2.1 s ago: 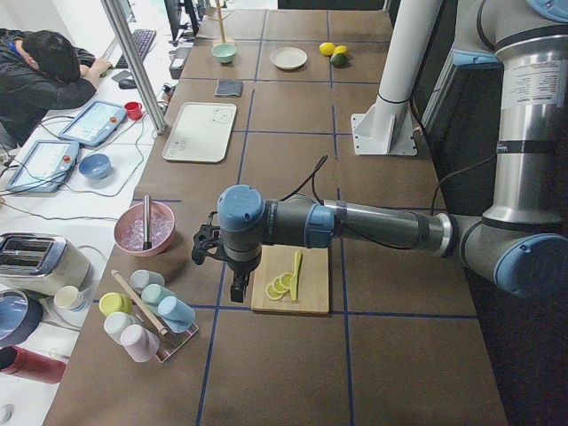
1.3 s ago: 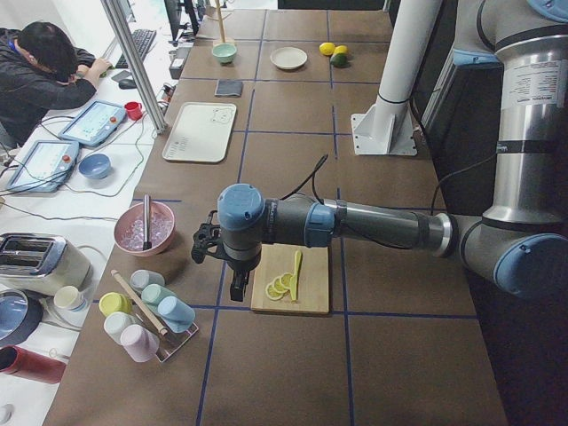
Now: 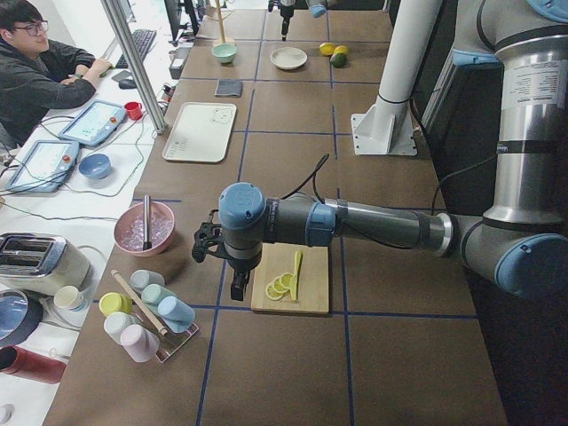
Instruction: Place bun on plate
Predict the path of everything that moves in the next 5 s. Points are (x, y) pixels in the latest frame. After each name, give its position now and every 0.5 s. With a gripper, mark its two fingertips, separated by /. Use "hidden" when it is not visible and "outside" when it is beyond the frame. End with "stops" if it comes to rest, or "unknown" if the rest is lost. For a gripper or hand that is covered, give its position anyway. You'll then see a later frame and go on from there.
round cream plate: (288, 59) (288, 59) (288, 59) (288, 58) (287, 56) (282, 79) (278, 104) (283, 119) (285, 127) stops
left gripper: (236, 300)/(240, 288) (236, 300)/(240, 288) (236, 300)/(240, 288) (236, 300)/(240, 288) (236, 300)/(240, 288) (237, 301)/(240, 288) (238, 302)/(240, 289) (237, 302)/(240, 289) (236, 297)/(239, 284) (242, 272)/(245, 260) (259, 236)/(261, 226)
right gripper: (284, 41)/(285, 37) (287, 47)/(288, 44) (289, 52)/(290, 48) (291, 51)/(291, 48) (290, 47)/(290, 44) (287, 69)/(287, 66) (285, 94)/(285, 91) (289, 106)/(290, 103) (287, 108)/(290, 104) (277, 92)/(282, 86) (270, 64)/(272, 59)

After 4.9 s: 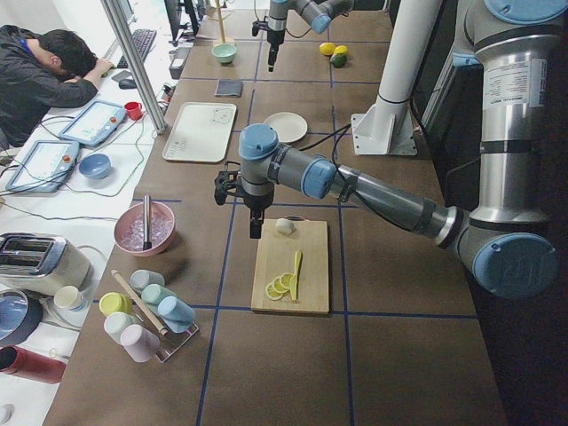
small white bun: (285, 226) (285, 226) (285, 226) (285, 226) (285, 226) (285, 226) (285, 226) (285, 226) (284, 217) (283, 198) (289, 168)
left gripper: (255, 238)/(257, 228) (269, 230)/(272, 221) (283, 223)/(285, 214) (284, 227)/(286, 217) (285, 232)/(287, 220) (287, 236)/(288, 224) (288, 234)/(288, 223) (289, 233)/(288, 222) (289, 222)/(288, 213) (288, 203)/(288, 194) (293, 172)/(293, 165)
right gripper: (270, 72)/(272, 67) (269, 43)/(271, 39) (269, 16)/(270, 12) outside outside outside outside outside outside outside outside

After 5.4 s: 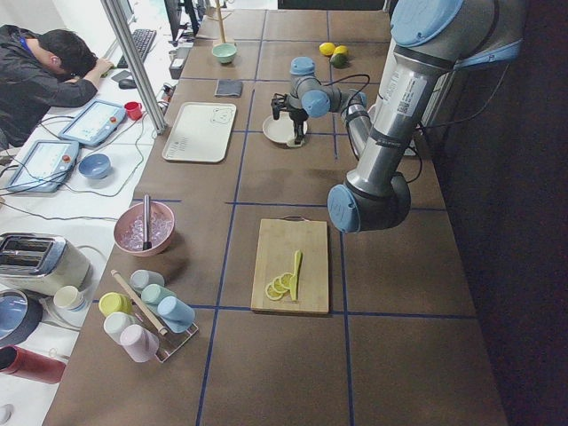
small white bun: (295, 142) (295, 135) (295, 129) (295, 126) (293, 127) (291, 128) (290, 129) hidden hidden (290, 129) (290, 129)
left gripper: (298, 145)/(298, 138) (298, 138)/(298, 131) (298, 130)/(298, 124) (297, 128)/(297, 121) (293, 129)/(294, 122) (290, 130)/(292, 123) (277, 133)/(279, 126) (262, 155)/(261, 148) (248, 189)/(243, 183) (237, 269)/(239, 262) (234, 311)/(239, 304)

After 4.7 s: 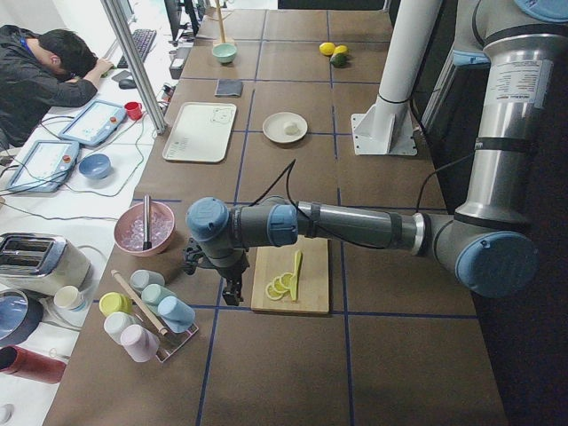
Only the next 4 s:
left gripper: (233, 306)/(238, 299) (235, 315)/(240, 307) (239, 323)/(243, 314) (243, 328)/(246, 318) (248, 334)/(250, 321) stops

